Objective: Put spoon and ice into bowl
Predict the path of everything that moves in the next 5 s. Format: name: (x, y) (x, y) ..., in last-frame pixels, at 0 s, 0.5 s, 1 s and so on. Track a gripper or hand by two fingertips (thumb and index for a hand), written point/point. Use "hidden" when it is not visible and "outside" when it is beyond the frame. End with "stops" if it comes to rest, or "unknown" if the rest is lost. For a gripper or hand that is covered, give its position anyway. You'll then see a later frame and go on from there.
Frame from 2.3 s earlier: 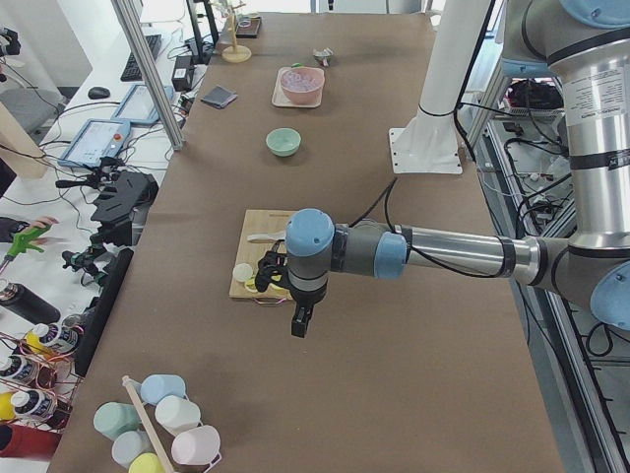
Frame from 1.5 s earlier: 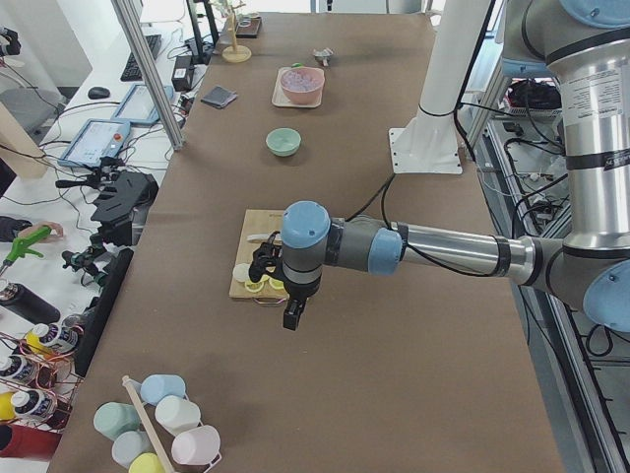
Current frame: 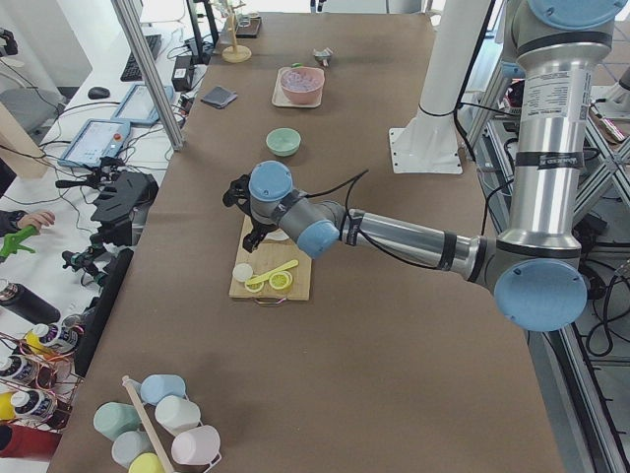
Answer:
white spoon: (271, 236) (271, 236) (271, 236) (271, 236) (271, 236) (270, 225) (270, 213) (270, 201) (274, 181) (279, 160) (282, 144)
green-handled grabber tool: (15, 243) (9, 238) stops
human hand: (46, 224)/(55, 221) (33, 219)/(42, 215) (29, 219)/(40, 215) (26, 219)/(40, 216) stops
robot's left gripper: (254, 247)/(275, 223) (261, 232)/(274, 208) (258, 233)/(267, 211) (251, 241)/(260, 220) (253, 244)/(261, 226) (256, 241)/(260, 232) (258, 233)/(259, 229) (258, 205)/(258, 201) (265, 163)/(264, 159) (271, 144)/(269, 140) (278, 145)/(276, 141)
robot's right gripper: (318, 13)/(311, 8) (314, 30)/(309, 24) (307, 51)/(306, 41) (302, 59)/(303, 47) (302, 63)/(302, 50) (302, 64)/(303, 51) (302, 63)/(303, 50) (300, 67)/(300, 54) (290, 76)/(291, 64) (280, 76)/(283, 64) (277, 76)/(281, 64)

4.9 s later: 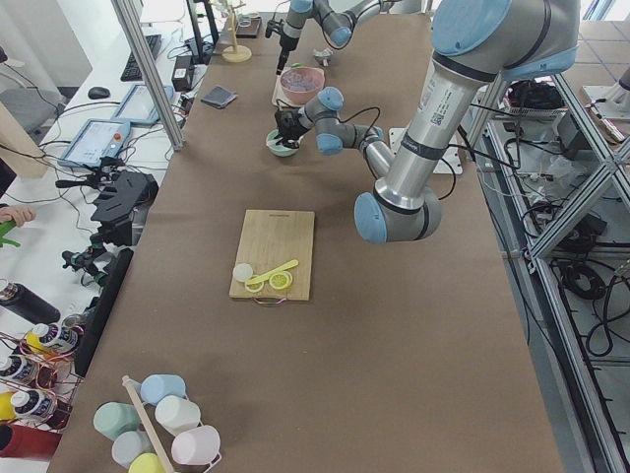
human hand: (23, 221)/(36, 217) (23, 221)/(37, 217) (24, 221)/(38, 217) (24, 223)/(38, 219) (24, 225)/(38, 221) (25, 227)/(38, 224) (26, 227)/(38, 226) stops
robot's left gripper: (276, 144)/(275, 140) (279, 146)/(277, 141) (289, 147)/(285, 126) (290, 151)/(289, 129) (289, 154)/(288, 132) (288, 155)/(287, 133) (288, 156)/(287, 134) (288, 157)/(287, 135) (288, 157)/(287, 135) (288, 157)/(288, 135) (282, 160)/(283, 139)
robot's right gripper: (277, 76)/(281, 64) (276, 77)/(281, 65) (277, 77)/(282, 67) (280, 80)/(284, 73) (283, 81)/(286, 75) (284, 80)/(287, 74) stops

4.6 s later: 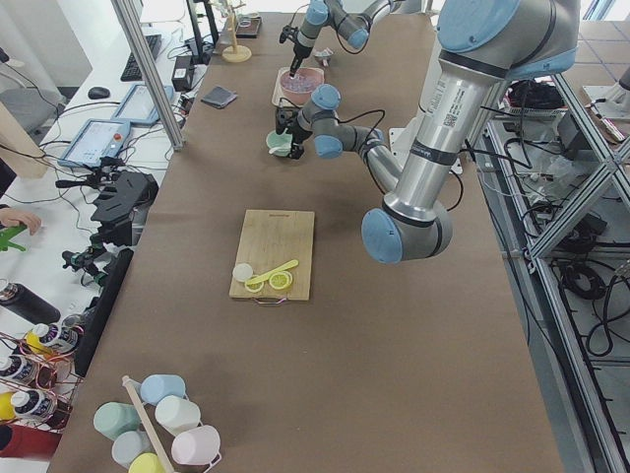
clear ice cube: (291, 77) (292, 86) (292, 94) (291, 106) (288, 125) (286, 137) (285, 140) stops
green-handled grabber tool: (10, 238) (10, 240) (10, 241) (9, 242) (8, 239) (7, 237) (8, 234) (9, 232) (11, 226) (13, 220) (14, 218)
human hand: (28, 229)/(39, 228) (27, 230)/(39, 230) (27, 231)/(39, 233) (26, 231)/(38, 233) (24, 230)/(36, 228) (23, 227)/(36, 223) (25, 223)/(38, 219) (27, 218)/(40, 215) (29, 214)/(42, 210) (30, 210)/(44, 206) (29, 209)/(42, 205)
robot's left gripper: (288, 157)/(288, 135) (277, 164)/(280, 143) (250, 198)/(261, 179) (242, 247)/(252, 219) (241, 303)/(251, 272) (243, 313)/(253, 282) (252, 322)/(261, 290) (263, 327)/(270, 294) (271, 326)/(278, 293) (276, 331)/(283, 298) (288, 327)/(294, 294)
robot's right gripper: (291, 77)/(292, 74) (288, 81)/(289, 78) (287, 89)/(288, 86) (291, 109)/(292, 106) (287, 129)/(288, 125) (286, 140)/(289, 134) (285, 127)/(292, 116) (280, 80)/(284, 70) (287, 39)/(285, 29) (311, 9)/outside (333, 10)/(332, 1)

